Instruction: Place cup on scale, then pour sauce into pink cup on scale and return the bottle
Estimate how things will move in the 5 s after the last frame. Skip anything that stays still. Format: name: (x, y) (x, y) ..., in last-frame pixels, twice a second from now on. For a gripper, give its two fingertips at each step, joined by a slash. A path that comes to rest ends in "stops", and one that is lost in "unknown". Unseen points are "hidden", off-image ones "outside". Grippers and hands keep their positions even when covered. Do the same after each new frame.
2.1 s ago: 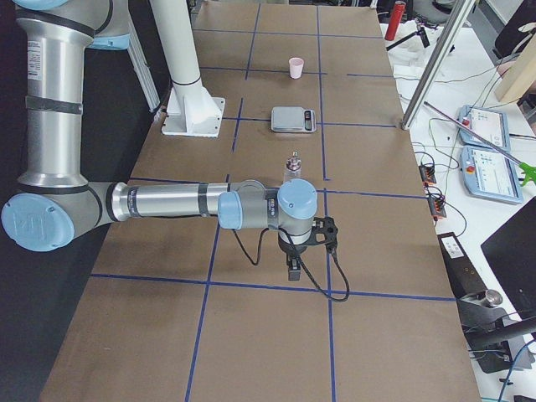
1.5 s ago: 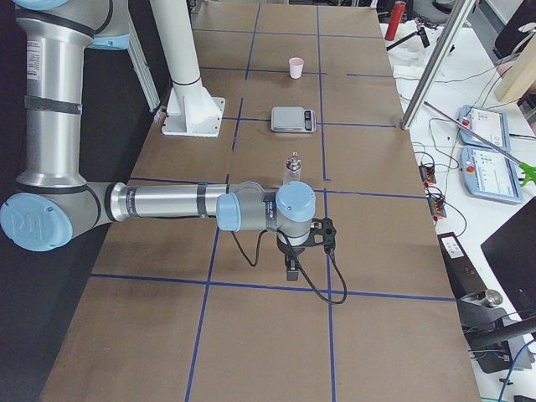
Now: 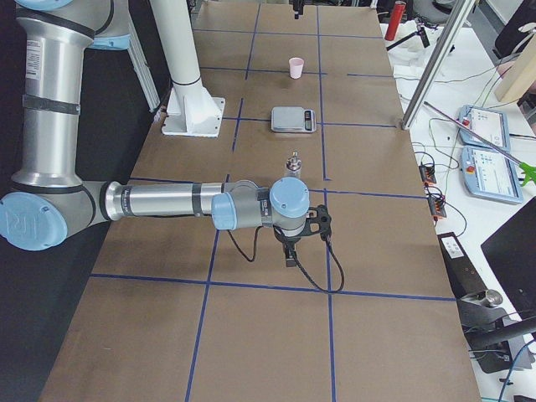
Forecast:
robot's left gripper: (301, 17)/(297, 22) (304, 26)/(300, 31) (305, 29)/(302, 34) (306, 31)/(304, 37) (305, 35)/(303, 40) (303, 44)/(300, 50) (303, 49)/(300, 56) (302, 54)/(300, 61) (300, 60)/(297, 65) (298, 64)/(298, 64) (304, 59)/(304, 59)

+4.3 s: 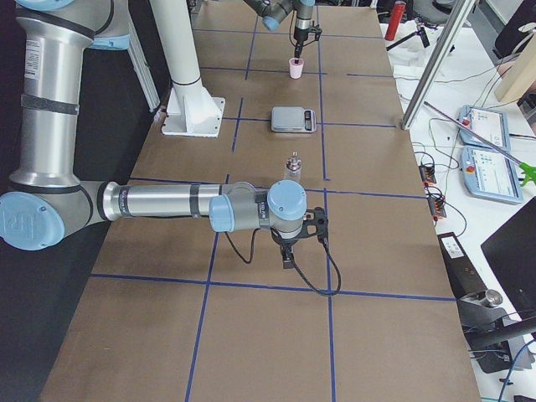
pink cup: (296, 68) (294, 73) (293, 79) (292, 86) (292, 96) (292, 106) stops
robot's left gripper: (298, 63)/(297, 66) (299, 61)/(299, 61) (300, 66)/(300, 66) (291, 90)/(291, 90) (294, 101)/(294, 102) (293, 103)/(293, 104) (292, 95)/(292, 99) (293, 66)/(291, 69) (296, 55)/(294, 57) (297, 46)/(296, 48) (301, 37)/(299, 41)
robot's right gripper: (283, 232)/(287, 261) (283, 233)/(286, 261) (283, 232)/(287, 260) (284, 231)/(287, 259) (284, 231)/(287, 259) (284, 230)/(287, 259) (284, 215)/(287, 243) (281, 164)/(284, 191) (284, 138)/(287, 163) (277, 137)/(278, 159) (272, 151)/(271, 170)

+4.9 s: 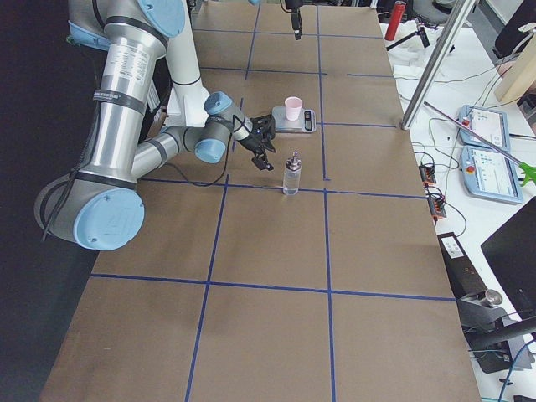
robot's right gripper: (272, 150)/(272, 169) (273, 157)/(273, 174) (275, 161)/(275, 178) (277, 159)/(278, 177) (278, 162)/(279, 179) (278, 164)/(279, 180) (282, 168)/(283, 184) (288, 171)/(288, 186) (292, 173)/(292, 188) (295, 170)/(295, 186) (297, 168)/(297, 184)

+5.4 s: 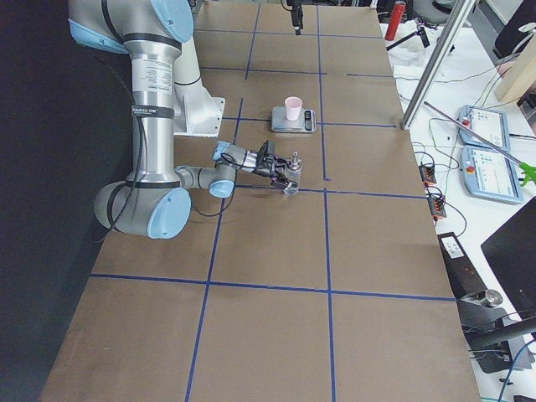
clear glass sauce bottle: (292, 175) (296, 167) (298, 147) (301, 125) (300, 120) (302, 117) (304, 116) (307, 115) (306, 117) (305, 119) (303, 127)
robot's left gripper: (302, 31)/(299, 37) (302, 31)/(299, 36) (301, 30)/(298, 36) (305, 25)/(300, 32) (311, 15)/(305, 23) stops
robot's right gripper: (297, 172)/(298, 186) (301, 169)/(302, 180) (305, 152)/(307, 160) (305, 129)/(308, 134) (304, 126)/(308, 123) (306, 126)/(310, 119) (312, 122)/(314, 110) (313, 122)/(315, 108) (313, 122)/(315, 107) (310, 125)/(312, 113) (307, 126)/(309, 120)

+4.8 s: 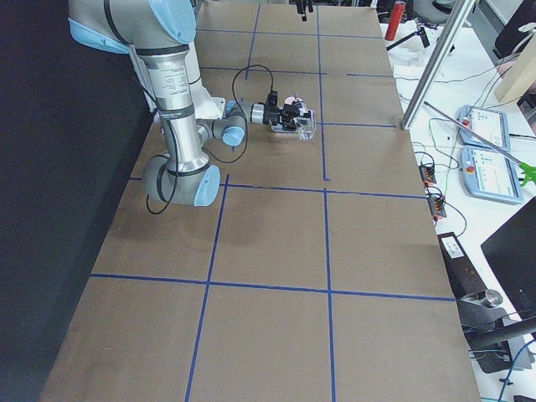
clear glass sauce bottle: (304, 121) (302, 136) (300, 152) (297, 168) (295, 167) (293, 166) (291, 165) (289, 167) stops
robot's right gripper: (308, 126)/(310, 117) (305, 125)/(307, 125) (305, 134)/(307, 141) (303, 167)/(304, 179) (303, 169)/(304, 182) (301, 168)/(302, 180) (296, 164)/(298, 176) (294, 165)/(295, 176) (289, 163)/(291, 178) (282, 165)/(285, 181) (269, 167)/(272, 184)

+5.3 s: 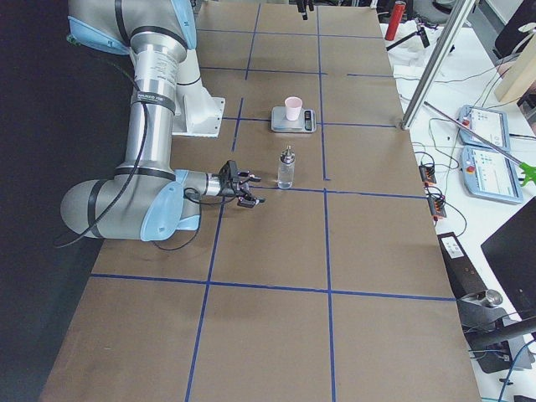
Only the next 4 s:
robot's left gripper: (312, 13)/(306, 22) (312, 14)/(306, 22) (315, 10)/(310, 18) (322, 0)/(317, 8) (321, 2)/(316, 10) outside/(310, 1) outside outside outside
robot's right gripper: (261, 180)/(265, 199) (267, 197)/(272, 217) (302, 206)/(308, 227) (323, 221)/(333, 244) (310, 216)/(317, 242) (294, 234)/(306, 260) (297, 247)/(308, 276) (302, 255)/(312, 285) (299, 257)/(309, 287)

